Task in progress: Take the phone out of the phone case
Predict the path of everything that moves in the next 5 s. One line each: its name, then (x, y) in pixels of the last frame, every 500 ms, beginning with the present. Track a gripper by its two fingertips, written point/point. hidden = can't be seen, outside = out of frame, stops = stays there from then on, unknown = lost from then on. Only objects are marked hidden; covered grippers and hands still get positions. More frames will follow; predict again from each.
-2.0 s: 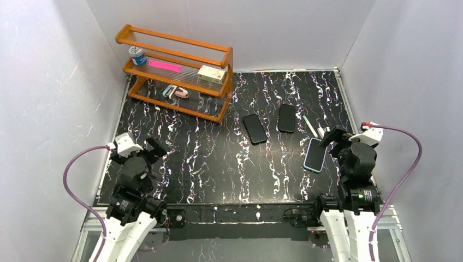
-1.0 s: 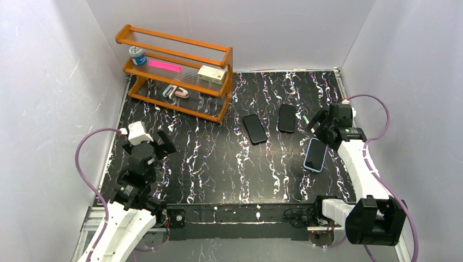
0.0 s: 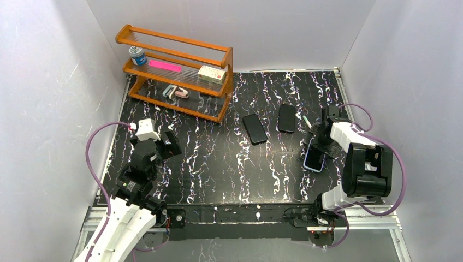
black phone: (315, 155) (315, 155) (301, 155) (282, 157) (260, 160) (246, 158) (236, 154) (229, 150) (227, 147) (220, 138) (212, 127)
light blue phone case: (315, 155) (315, 155) (301, 155) (282, 157) (260, 160) (246, 158) (236, 154) (229, 150) (227, 147) (220, 138) (212, 127)
left gripper: (180, 152)/(170, 130) (182, 152)/(172, 130) (190, 151)/(180, 132) (200, 149)/(189, 131) (212, 145)/(197, 127) (220, 143)/(205, 123) (225, 142)/(214, 123) (225, 144)/(220, 132) (224, 142)/(221, 136) (218, 137)/(213, 141) (210, 128)/(206, 133)
right gripper: (306, 146)/(327, 153) (305, 147)/(326, 154) (291, 149)/(312, 153) (273, 151)/(294, 154) (251, 156)/(270, 156) (239, 159)/(252, 152) (232, 158)/(241, 148) (228, 160)/(234, 148) (225, 159)/(232, 146) (230, 142)/(242, 154) (227, 133)/(240, 146)

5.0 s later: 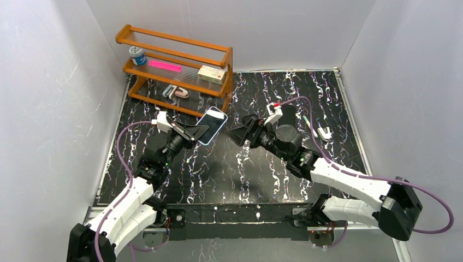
black phone: (211, 126) (212, 122) (218, 121) (232, 119) (235, 124) (232, 127) (227, 127) (214, 122) (209, 117) stops
light blue phone case: (211, 126) (212, 122) (218, 121) (232, 119) (235, 124) (232, 127) (227, 127) (214, 122) (209, 117) stops
left gripper: (210, 127)/(205, 132) (210, 124)/(206, 130) (213, 124)/(208, 131) (215, 124)/(208, 135) (229, 118)/(224, 124) (234, 120)/(229, 124) (229, 119)/(225, 124) (213, 116)/(209, 121) (207, 112)/(202, 118) stops
right gripper: (226, 132)/(240, 145) (225, 122)/(235, 130) (224, 116)/(229, 121) (238, 113)/(242, 117) (239, 115)/(243, 118) (235, 117)/(240, 120) (232, 119)/(237, 121) (225, 131)/(230, 134) (218, 135)/(224, 139) (219, 131)/(225, 136) (220, 130)/(226, 134)

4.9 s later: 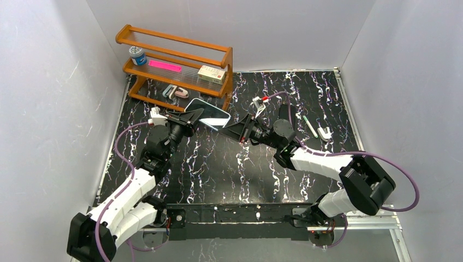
black phone: (208, 114) (212, 114) (216, 114) (220, 116) (225, 120) (226, 122) (226, 121) (227, 119) (227, 113) (225, 111) (224, 110)
light blue phone case: (208, 114) (212, 114) (216, 114) (220, 116) (225, 120) (226, 122) (226, 121) (227, 119) (227, 113) (225, 111) (224, 110)
left gripper: (204, 109)/(200, 116) (209, 108)/(205, 114) (215, 107)/(210, 113) (221, 109)/(216, 114) (226, 113)/(221, 118) (227, 116)/(222, 119) (229, 115)/(223, 119) (230, 113)/(224, 116) (229, 108)/(224, 112) (227, 105)/(222, 110) (225, 104)/(221, 109)
right gripper: (219, 130)/(226, 135) (223, 131)/(229, 130) (231, 136)/(237, 129) (237, 142)/(242, 133) (237, 147)/(241, 135) (236, 146)/(241, 134) (237, 145)/(241, 134) (237, 141)/(241, 130) (239, 133)/(241, 124) (241, 129)/(246, 128) (243, 127)/(250, 132)

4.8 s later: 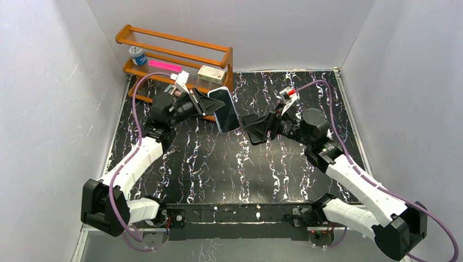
right gripper: (243, 127)/(250, 132) (243, 125)/(249, 131) (242, 124)/(248, 129) (242, 122)/(247, 127) (241, 122)/(246, 126) (240, 121)/(245, 125) (241, 125)/(246, 128) (242, 127)/(247, 129) (240, 127)/(245, 130) (239, 125)/(245, 129) (237, 123)/(243, 127)

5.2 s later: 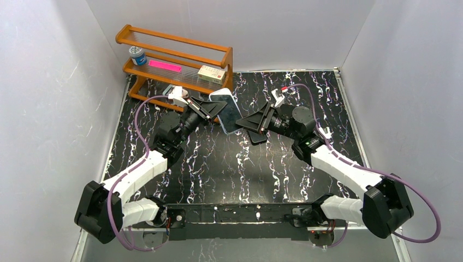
black phone: (226, 111) (225, 109) (231, 104) (231, 103) (231, 101) (231, 100) (232, 100) (234, 98) (233, 97) (233, 98) (233, 102)
light blue phone case: (226, 111) (225, 109) (231, 104) (231, 103) (231, 101) (231, 100) stops
left gripper: (227, 103)/(222, 109) (227, 103)/(221, 111) (220, 112)/(212, 123) (224, 121)/(216, 129) (226, 119)/(218, 128) (226, 121)/(218, 130) (227, 122)/(219, 129) (229, 122)/(221, 129) (231, 121)/(224, 127) (230, 116)/(230, 122) (227, 112)/(226, 119)
right gripper: (236, 122)/(241, 125) (234, 120)/(239, 124) (238, 114)/(242, 119) (239, 113)/(243, 117) (239, 112)/(244, 117) (239, 111)/(244, 115) (240, 110)/(244, 115) (241, 109)/(245, 113) (240, 109)/(245, 113) (239, 110)/(244, 114) (239, 113)/(244, 117)

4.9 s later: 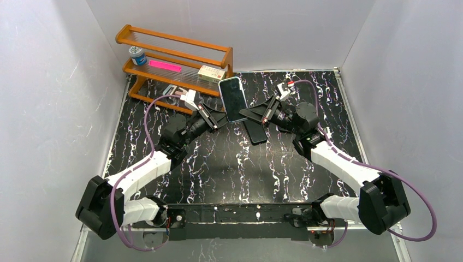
black phone: (234, 100) (232, 117) (241, 129) (248, 148) (246, 157) (241, 160) (238, 163) stops
light blue phone case: (233, 99) (214, 85) (214, 111) (218, 146) (220, 160) stops
left gripper: (229, 114)/(228, 121) (217, 99)/(214, 104) (216, 123)/(211, 127) (216, 156)/(212, 158) (218, 169)/(214, 171) (222, 168)/(216, 171) (224, 166)/(213, 162) (221, 163)/(208, 142) (211, 156)/(203, 132) (201, 150)/(195, 124) (196, 145)/(190, 119)
right gripper: (239, 111)/(244, 116) (239, 128)/(244, 130) (247, 139)/(251, 141) (251, 155)/(256, 159) (248, 165)/(253, 168) (243, 168)/(249, 172) (241, 172)/(248, 168) (241, 171)/(247, 149) (239, 168)/(244, 144) (254, 142)/(252, 118) (252, 135)/(249, 111)

